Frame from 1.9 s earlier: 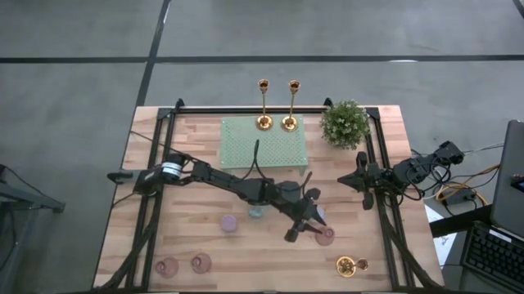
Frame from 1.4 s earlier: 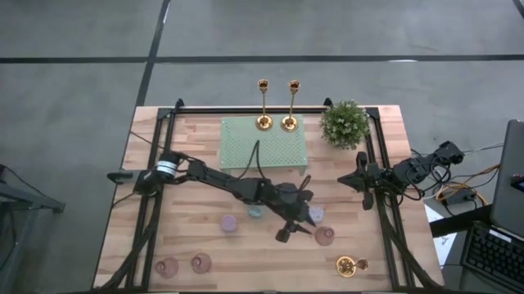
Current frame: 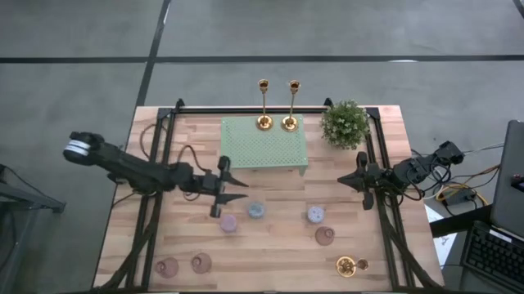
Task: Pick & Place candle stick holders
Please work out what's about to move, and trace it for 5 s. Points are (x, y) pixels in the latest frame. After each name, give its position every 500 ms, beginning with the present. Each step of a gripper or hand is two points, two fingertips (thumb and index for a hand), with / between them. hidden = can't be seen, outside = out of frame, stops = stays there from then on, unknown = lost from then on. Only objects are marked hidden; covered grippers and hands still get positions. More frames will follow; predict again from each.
robot's left gripper: (250, 187)/(249, 196) (298, 206)/(296, 214) (319, 222)/(316, 230) (278, 213)/(274, 220) (253, 202)/(249, 211) (247, 194)/(243, 202) stops
robot's right gripper: (337, 180)/(337, 180) (337, 180)/(337, 180) (337, 180)/(337, 180) (340, 178)/(340, 178) (342, 206)/(342, 206) (359, 237)/(359, 237) (366, 250)/(366, 250) (366, 265)/(359, 259) (359, 267)/(351, 259) (356, 281)/(351, 275) (349, 272)/(348, 271)

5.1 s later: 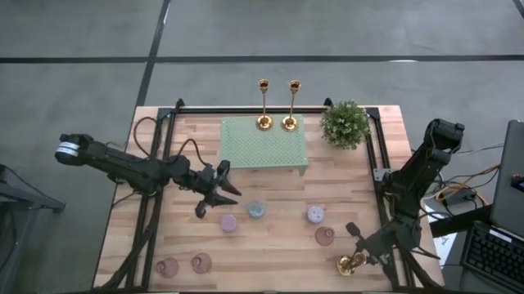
short gold candlestick holder: (350, 264) (337, 254) (312, 230) (280, 201) (257, 187) (247, 185) (248, 185) (248, 185) (247, 185) (246, 181) (240, 163)
robot's left gripper: (241, 195)/(238, 203) (221, 185)/(219, 192) (218, 187)/(218, 188) (225, 180)/(222, 190) (238, 181)/(236, 192) (249, 176)/(248, 188) (258, 178)/(257, 189) (258, 182)/(258, 183) (258, 182)/(258, 183) (258, 178)/(258, 178) (250, 158)/(250, 158)
robot's right gripper: (347, 269)/(346, 268) (332, 256)/(331, 255) (303, 226)/(303, 225) (267, 195)/(267, 194) (241, 181)/(241, 180) (236, 179)/(236, 178) (236, 179)/(236, 179) (236, 179)/(236, 178) (236, 179)/(236, 179) (239, 182)/(238, 177) (251, 187)/(247, 170)

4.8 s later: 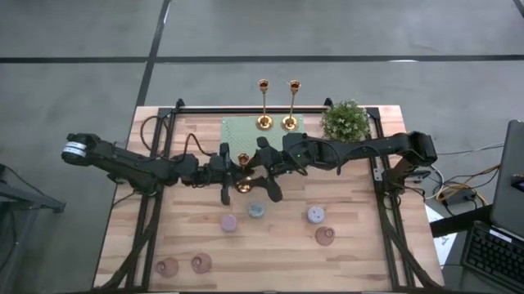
short gold candlestick holder: (243, 175) (236, 145) (236, 118) (241, 113) stops
robot's left gripper: (254, 168)/(254, 169) (243, 135)/(244, 136) (242, 106)/(242, 107) (247, 106)/(248, 106) (245, 107)/(249, 111) (230, 124)/(234, 134) (238, 175)/(238, 175) (263, 192)/(263, 193) (288, 203)/(288, 203) (306, 214)/(306, 214) (295, 209)/(295, 209)
robot's right gripper: (243, 186)/(241, 173) (262, 197)/(257, 178) (280, 213)/(273, 195) (289, 212)/(281, 194) (288, 213)/(280, 194) (290, 215)/(282, 198) (290, 216)/(282, 199) (290, 217)/(282, 200) (306, 220)/(296, 203) (318, 219)/(308, 202) (317, 221)/(307, 204)

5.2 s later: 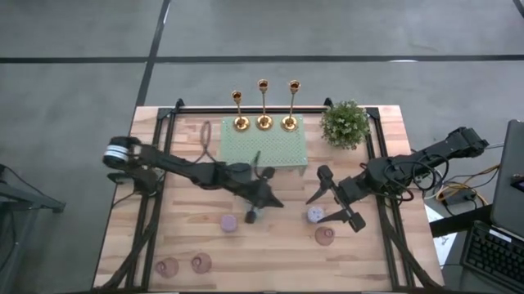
robot's left gripper: (283, 207)/(283, 207) (254, 197)/(254, 197) (227, 184)/(227, 185) (225, 183)/(225, 183) (226, 181)/(226, 182) (226, 192)/(225, 192) (230, 198)/(230, 199) (234, 199)/(234, 199) (242, 191)/(242, 191) (267, 193)/(267, 193) (282, 183)/(282, 183)

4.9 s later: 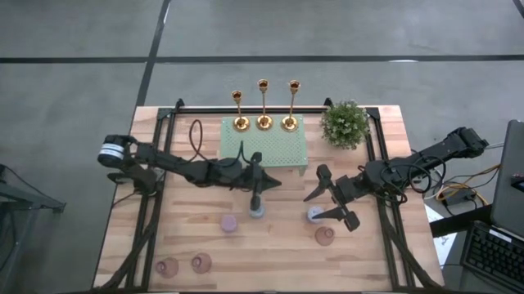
hand on the left: outside (82, 161)/(99, 161) (136, 119)/(139, 125) (148, 105)/(150, 110) (176, 73)/(181, 78) (177, 78)/(180, 87) (128, 71)/(133, 79) (71, 74)/(76, 82) (14, 96)/(18, 101) stops
hand on the right: outside outside (65, 90)/(73, 88) (112, 55)/(120, 59) (144, 35)/(151, 42) (142, 25)/(148, 31) (142, 30)/(149, 37) (122, 43)/(131, 50) (69, 69)/(81, 80) (71, 82)/(82, 91) (74, 76)/(84, 85)
robot's left gripper: (281, 184)/(281, 184) (279, 185)/(279, 189) (279, 180)/(279, 194) (279, 181)/(279, 194) (279, 190)/(277, 204) (279, 193)/(277, 207) (284, 200)/(281, 215) (273, 207)/(269, 221) (243, 201)/(241, 215) (280, 206)/(276, 220) (306, 216)/(301, 229)
robot's right gripper: (312, 217)/(304, 202) (312, 217)/(304, 202) (312, 217)/(304, 202) (312, 218)/(304, 202) (311, 218)/(304, 203) (311, 218)/(304, 203) (317, 226)/(307, 211) (320, 233)/(310, 219) (319, 231)/(309, 217) stops

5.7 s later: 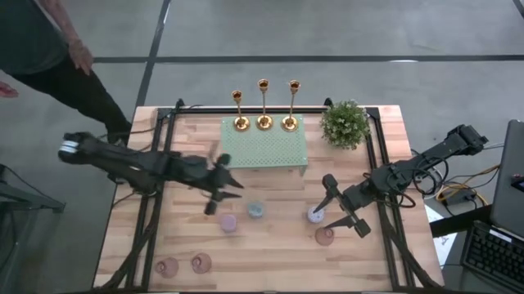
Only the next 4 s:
blue glass candle holder: (256, 210) (256, 210) (256, 210) (256, 210) (264, 208) (273, 206) (281, 196) (288, 157) (289, 140)
hand on the left: (13, 90)/(18, 94) (16, 92)/(20, 97) (28, 159)/(37, 165) outside outside outside outside outside outside
hand on the right: (77, 67)/(88, 75) (64, 80)/(78, 87) (58, 158)/(71, 164) outside outside outside outside outside outside
robot's left gripper: (244, 188)/(242, 196) (239, 186)/(238, 194) (254, 196)/(253, 211) (255, 201)/(253, 221) (259, 205)/(258, 221) (266, 205)/(265, 220) (284, 190)/(285, 207) (288, 149)/(294, 164) (285, 133)/(292, 145)
robot's right gripper: (323, 228)/(314, 214) (322, 227)/(313, 213) (321, 226)/(312, 212) (321, 227)/(312, 212) (321, 227)/(312, 212) (321, 227)/(312, 212) (322, 226)/(313, 212) (331, 219)/(323, 205) (332, 218)/(324, 204)

